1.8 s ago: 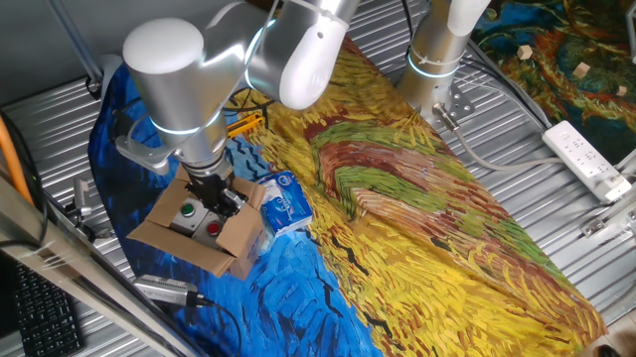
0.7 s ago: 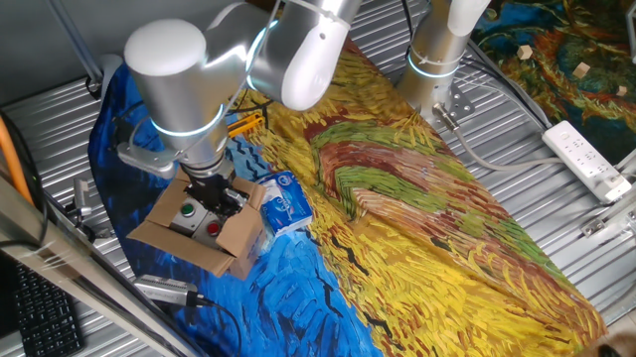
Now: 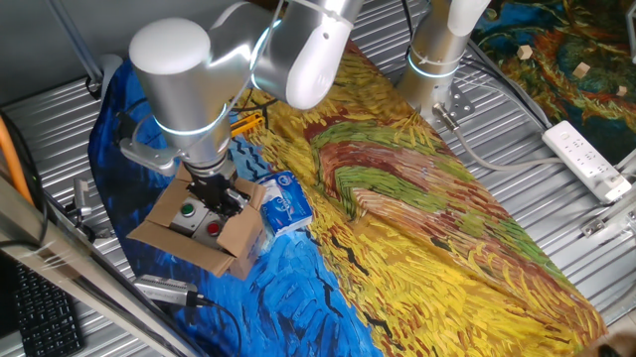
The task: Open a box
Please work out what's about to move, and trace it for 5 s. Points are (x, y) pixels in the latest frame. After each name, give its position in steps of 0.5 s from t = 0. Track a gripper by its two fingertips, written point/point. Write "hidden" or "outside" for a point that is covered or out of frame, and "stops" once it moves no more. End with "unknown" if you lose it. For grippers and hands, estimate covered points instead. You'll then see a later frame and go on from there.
gripper: (226, 217)/(226, 217) (236, 221)/(236, 221) (250, 223)/(250, 223) (260, 231)/(260, 231) (263, 239)/(263, 239) (263, 242)/(263, 242) (258, 242)/(258, 242) (257, 241)/(257, 241) (257, 242)/(257, 242) (257, 239)/(257, 239) (259, 234)/(259, 234)

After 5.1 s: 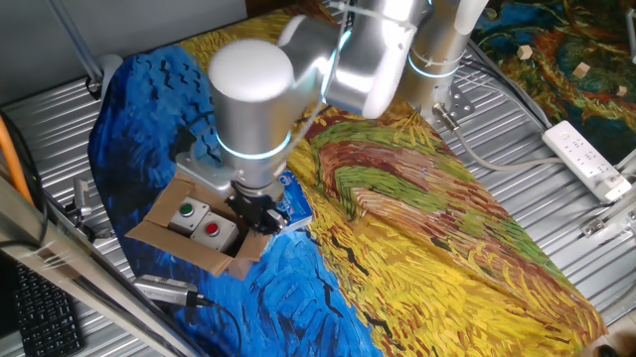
gripper: (258, 232)/(258, 232) (243, 226)/(243, 226) (229, 227)/(229, 227) (221, 225)/(221, 225) (219, 220)/(219, 220) (215, 220)/(215, 220) (207, 219)/(207, 219) stops

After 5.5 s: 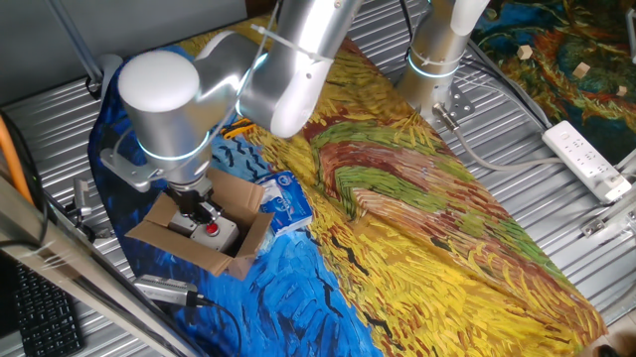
gripper: (193, 217)/(193, 217) (186, 211)/(186, 211) (179, 208)/(179, 208) (169, 201)/(169, 201) (161, 193)/(161, 193) (153, 188)/(153, 188) (148, 187)/(148, 187) (144, 192)/(144, 192) (144, 195)/(144, 195) (145, 201)/(145, 201) (147, 205)/(147, 205)

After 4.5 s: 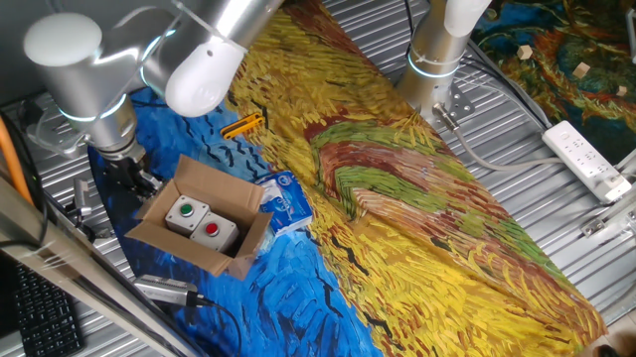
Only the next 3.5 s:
gripper: (145, 198)/(145, 198) (146, 204)/(146, 204) (148, 205)/(148, 205) (148, 206)/(148, 206) (144, 194)/(144, 194) (151, 182)/(151, 182) (172, 163)/(172, 163) (202, 137)/(202, 137)

